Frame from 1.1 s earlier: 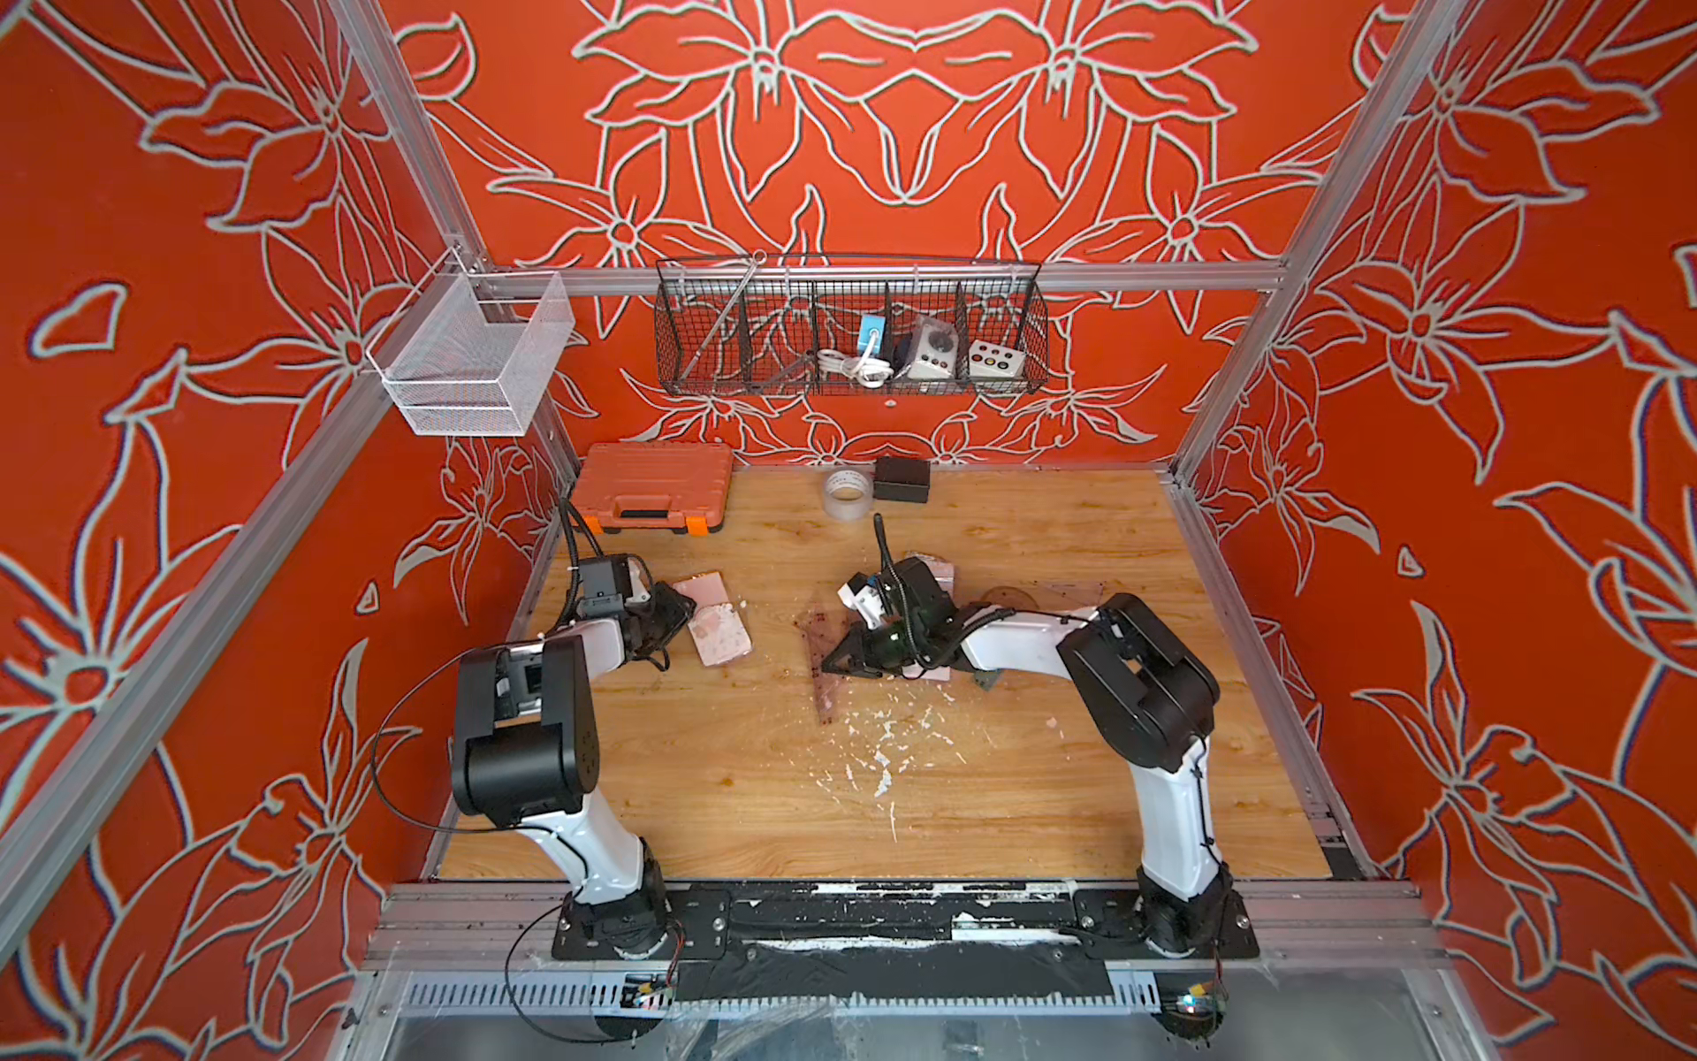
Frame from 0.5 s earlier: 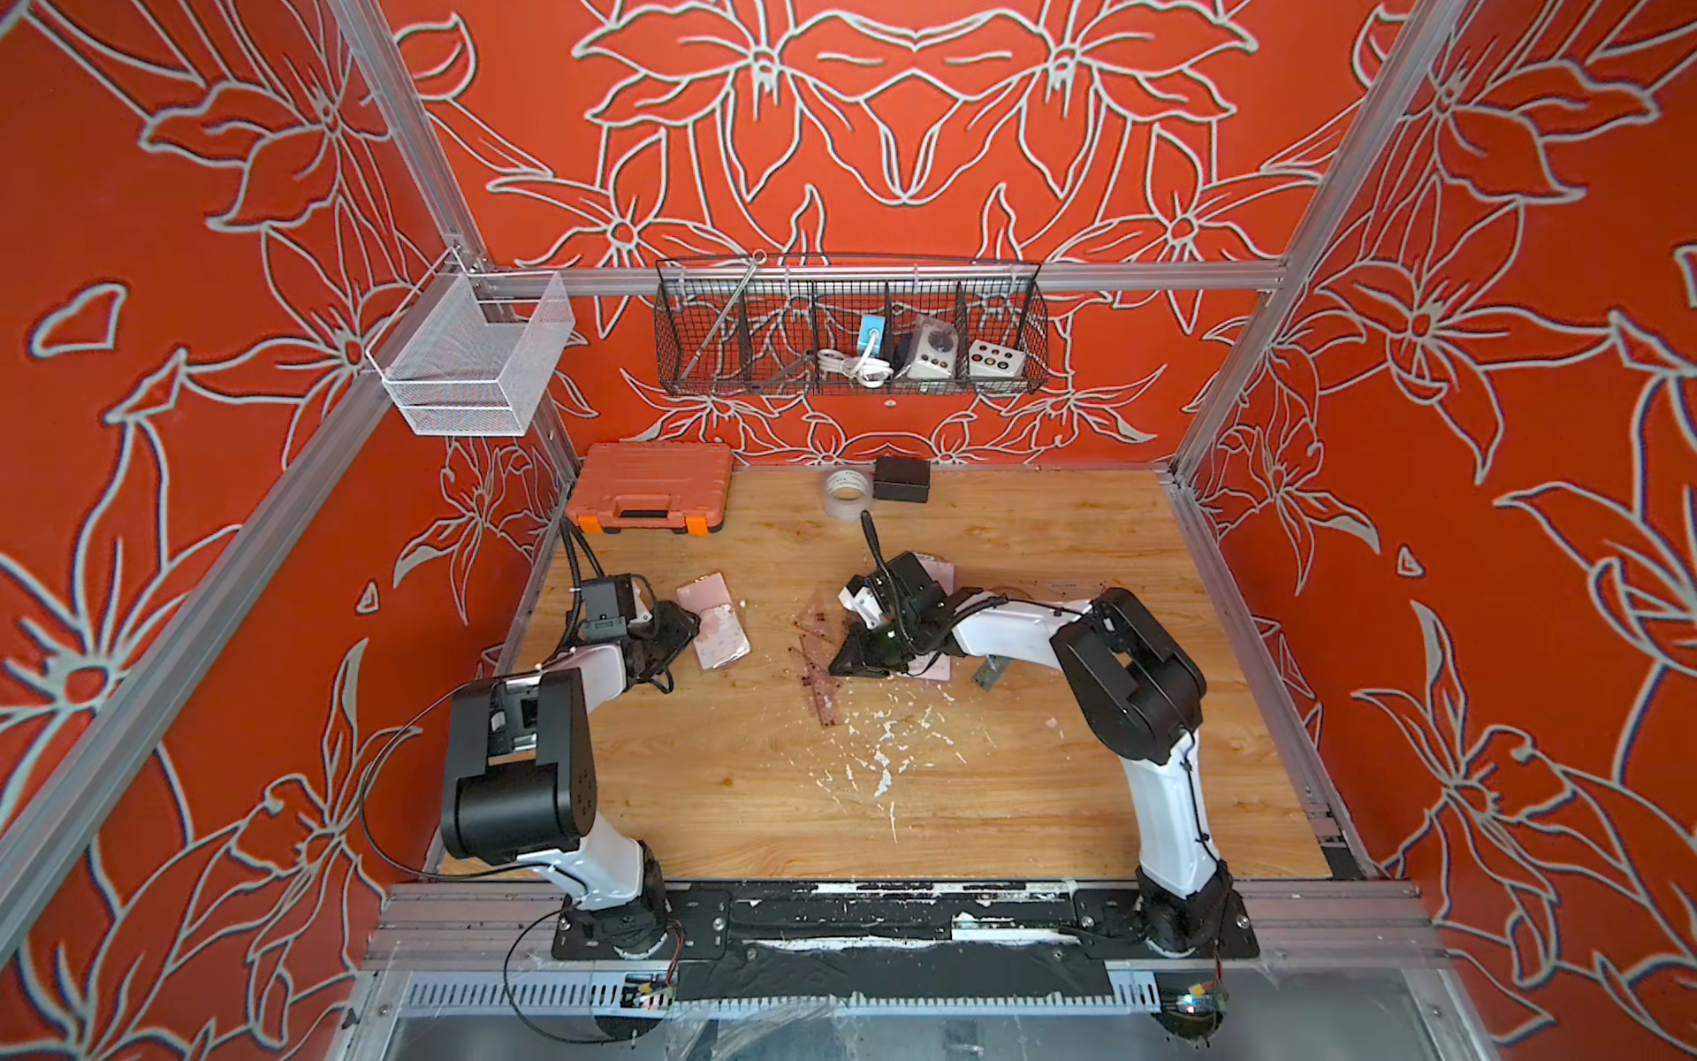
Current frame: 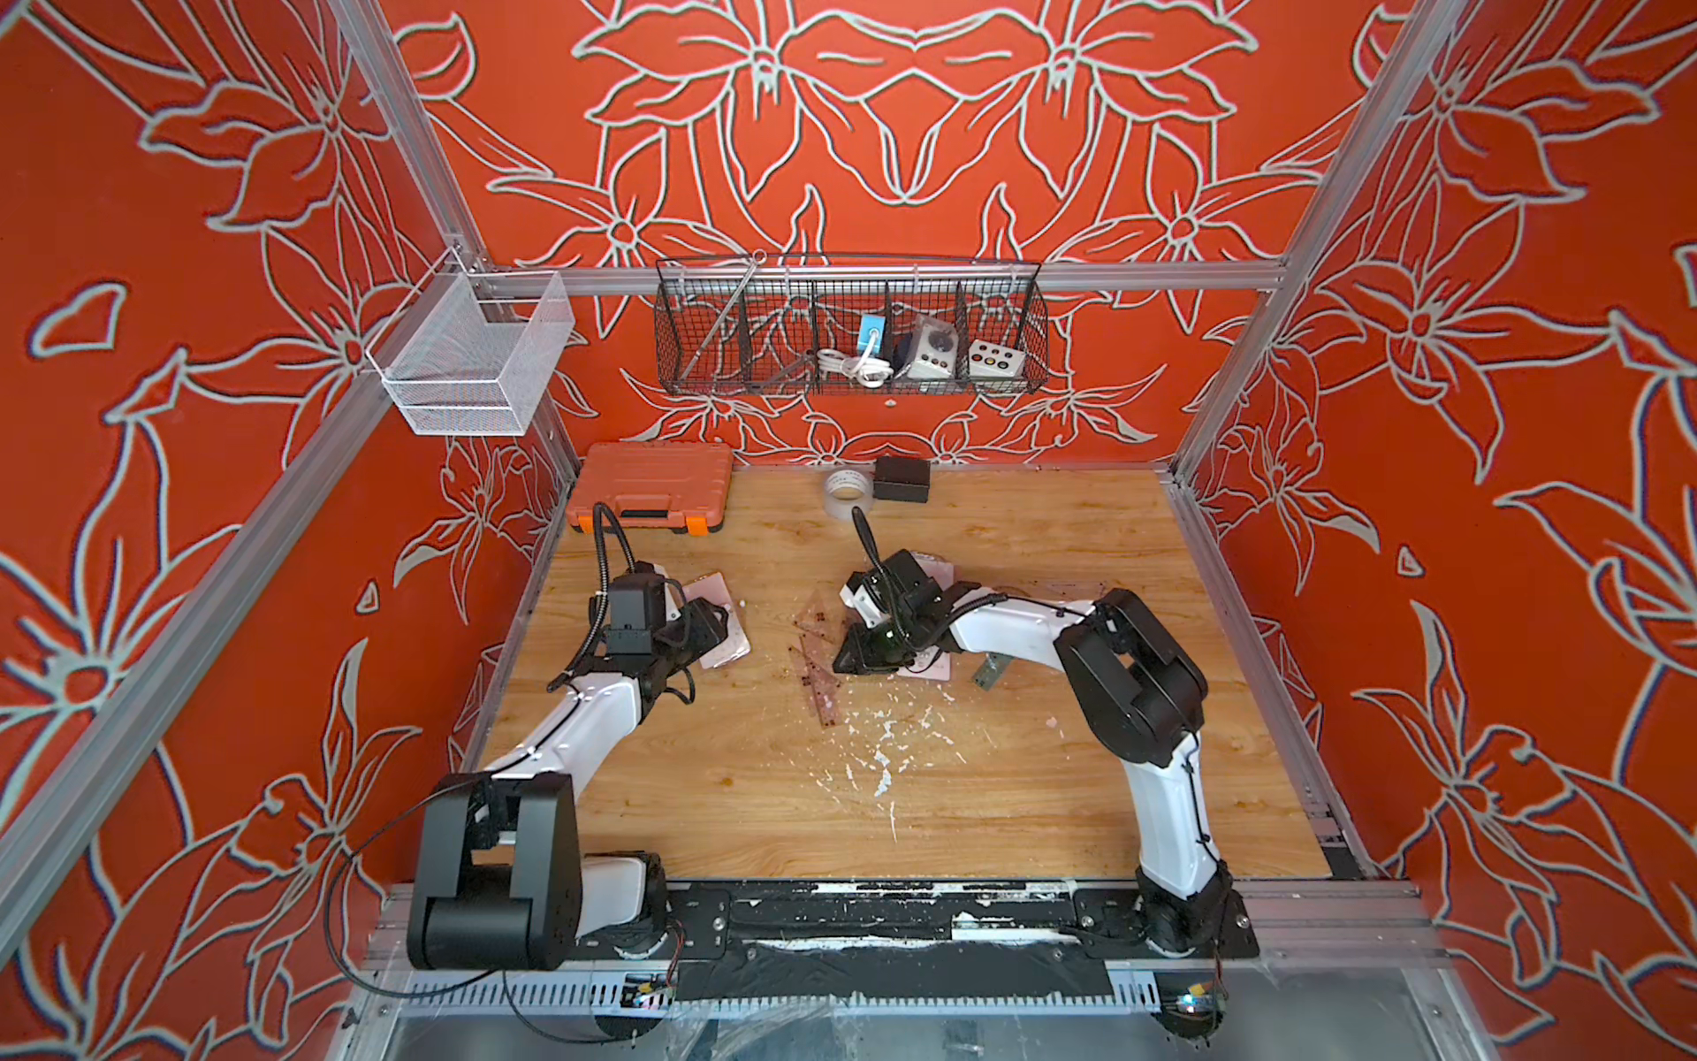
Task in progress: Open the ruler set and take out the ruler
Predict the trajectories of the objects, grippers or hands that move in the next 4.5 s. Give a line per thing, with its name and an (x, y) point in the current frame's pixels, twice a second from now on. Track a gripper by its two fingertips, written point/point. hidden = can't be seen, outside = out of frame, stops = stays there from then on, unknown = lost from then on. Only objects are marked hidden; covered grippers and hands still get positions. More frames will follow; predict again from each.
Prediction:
small translucent triangle ruler: (814, 647) (809, 663) (806, 677) (793, 687) stops
robot's left gripper: (700, 630)/(724, 613) (697, 646)/(723, 629) (695, 650)/(722, 633) (696, 652)/(722, 635) (690, 652)/(720, 634) (645, 612)/(708, 590) (638, 631)/(707, 622) (640, 642)/(705, 633) (648, 625)/(712, 618) (649, 630)/(713, 623)
robot's right gripper: (834, 669)/(845, 669) (831, 689)/(833, 689) (821, 687)/(821, 687) (800, 684)/(800, 684) (778, 693)/(783, 690) (812, 613)/(862, 581) (1080, 596)/(1155, 607) (1125, 624)/(1194, 638) (1106, 631)/(1175, 639) (1105, 615)/(1173, 623)

